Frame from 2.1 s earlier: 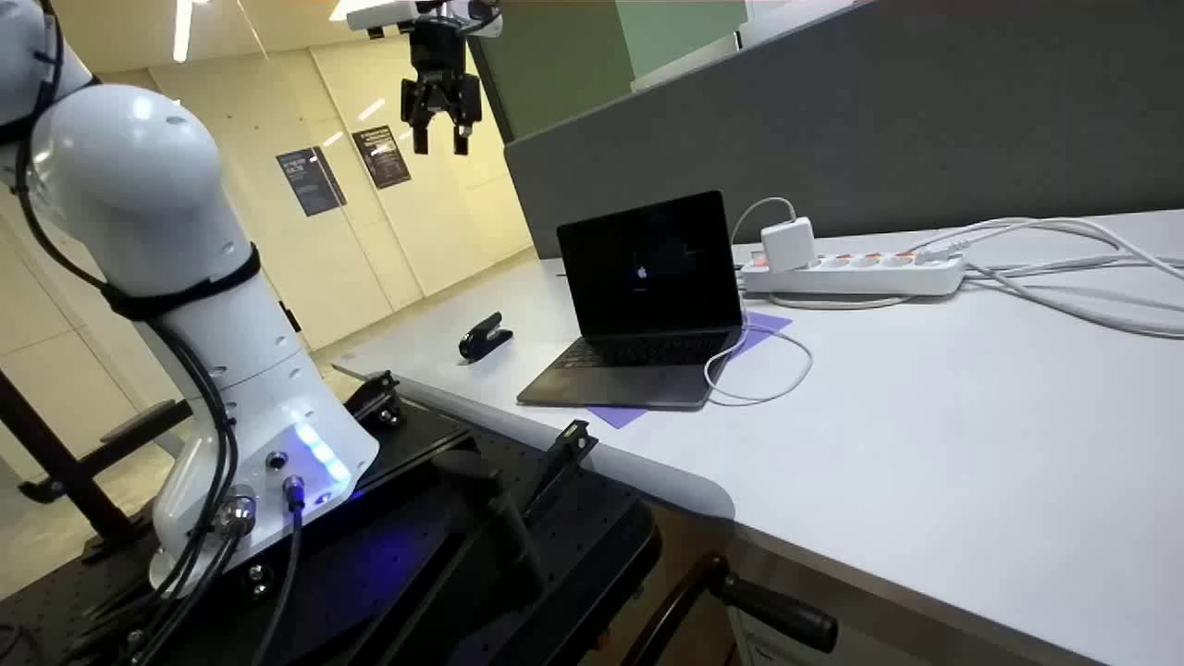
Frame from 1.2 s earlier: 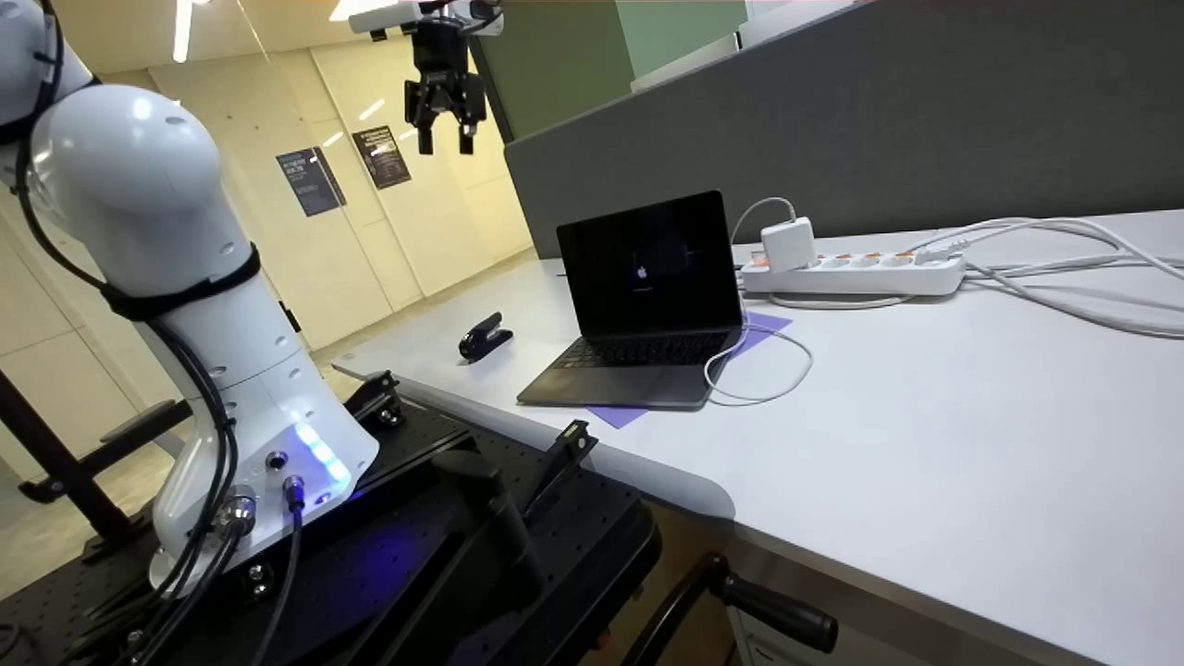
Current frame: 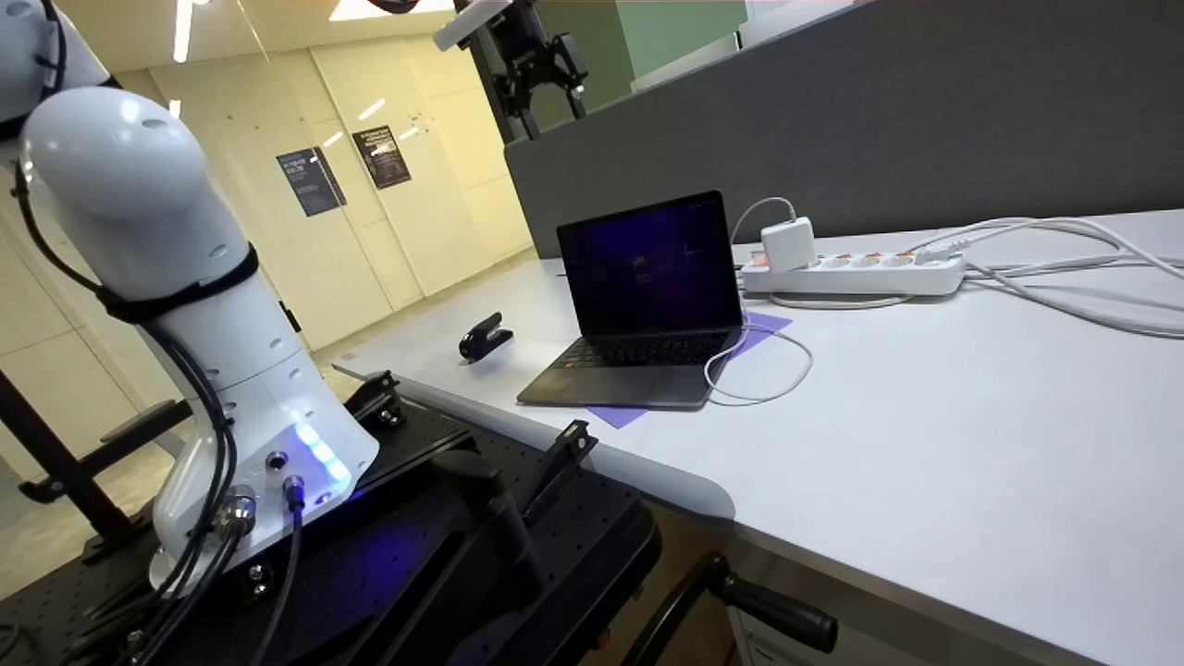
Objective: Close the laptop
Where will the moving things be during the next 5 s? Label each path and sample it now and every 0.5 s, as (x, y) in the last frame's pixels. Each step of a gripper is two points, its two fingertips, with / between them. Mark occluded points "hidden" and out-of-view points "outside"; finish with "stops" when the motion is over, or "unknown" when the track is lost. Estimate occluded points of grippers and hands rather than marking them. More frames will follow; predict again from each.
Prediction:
gray laptop: (642, 309) (642, 309) (642, 309) (642, 309) (642, 309) (642, 309) (640, 309) (630, 312) (619, 316) stops
gripper: (578, 117)/(536, 136) (629, 141)/(592, 156) (639, 162)/(626, 167) (639, 187)/(638, 187) (629, 207)/(629, 207) (627, 209)/(627, 209) (618, 228)/(618, 228) (587, 241)/(587, 241) (572, 239)/(571, 239) (545, 234)/(544, 234) (525, 240)/(525, 240)

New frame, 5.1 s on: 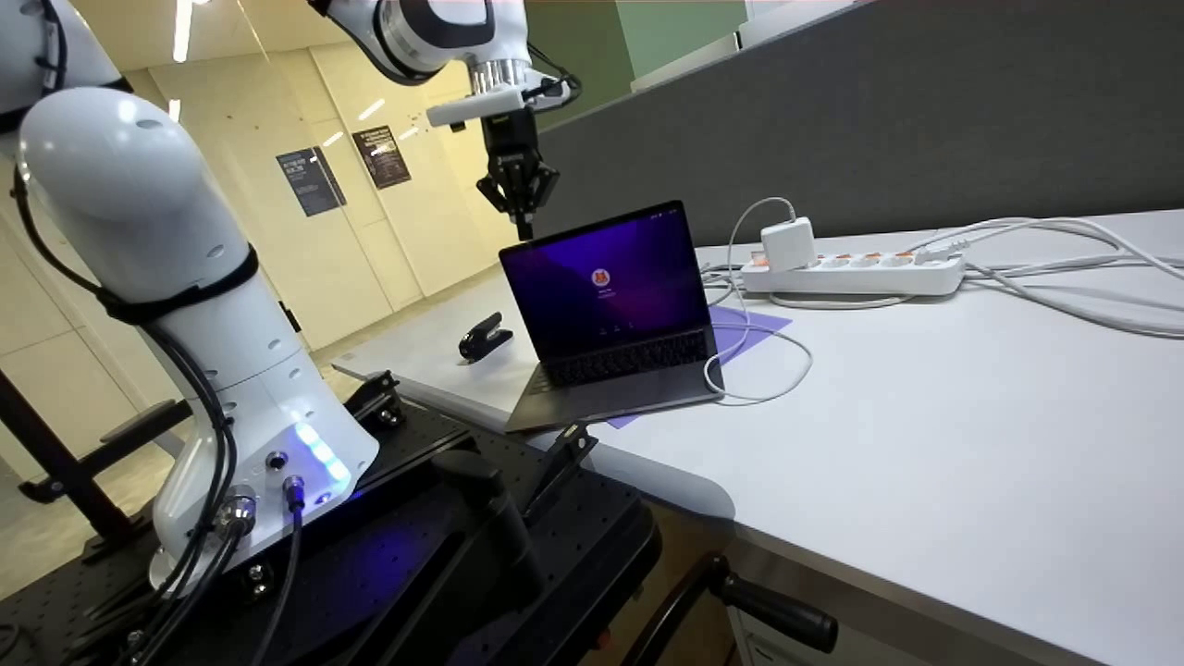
gripper: (528, 239)/(528, 239) (562, 216)/(562, 217) (568, 216)/(568, 216) (588, 221)/(587, 221) (585, 221)/(584, 222) (585, 221)/(584, 222) (586, 221)/(586, 221) (583, 232)/(582, 232) (567, 242)/(566, 243) (549, 249)/(548, 250) (553, 263)/(553, 263)

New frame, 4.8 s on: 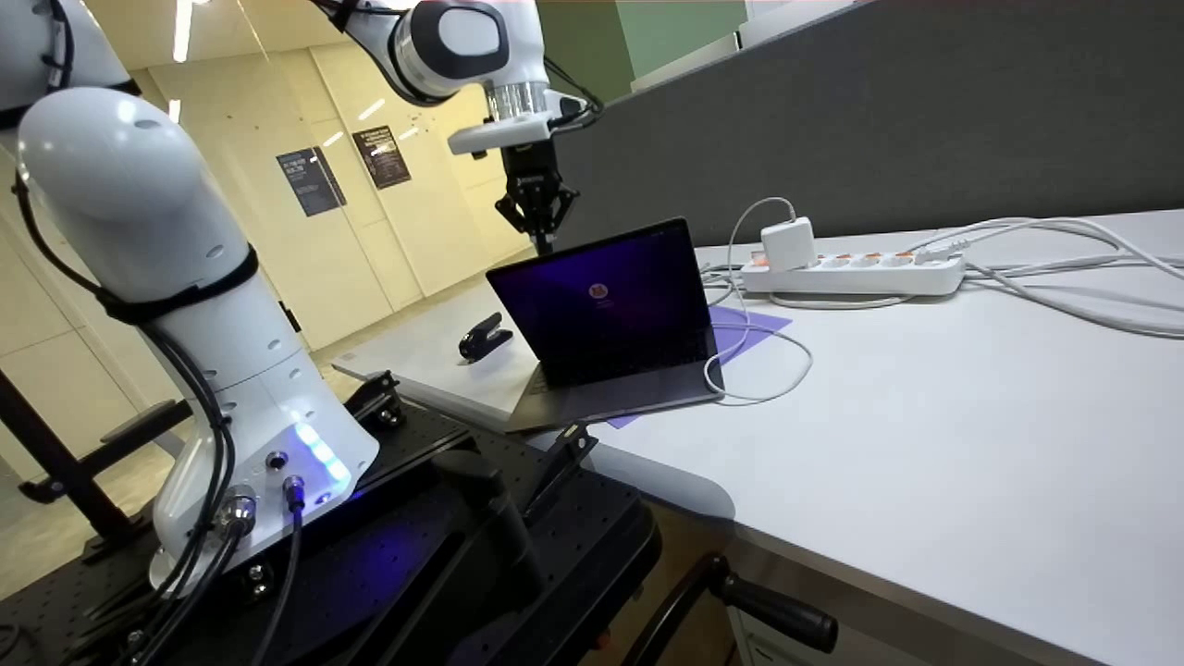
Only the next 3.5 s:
gray laptop: (609, 329) (609, 336) (609, 348) (610, 359) (611, 367) (614, 374) stops
gripper: (549, 258)/(548, 258) (560, 275)/(560, 275) (558, 295)/(557, 295) (563, 322)/(563, 322) (566, 329)/(566, 329) (570, 351)/(569, 351) (597, 381)/(597, 381) (623, 406)/(622, 406)

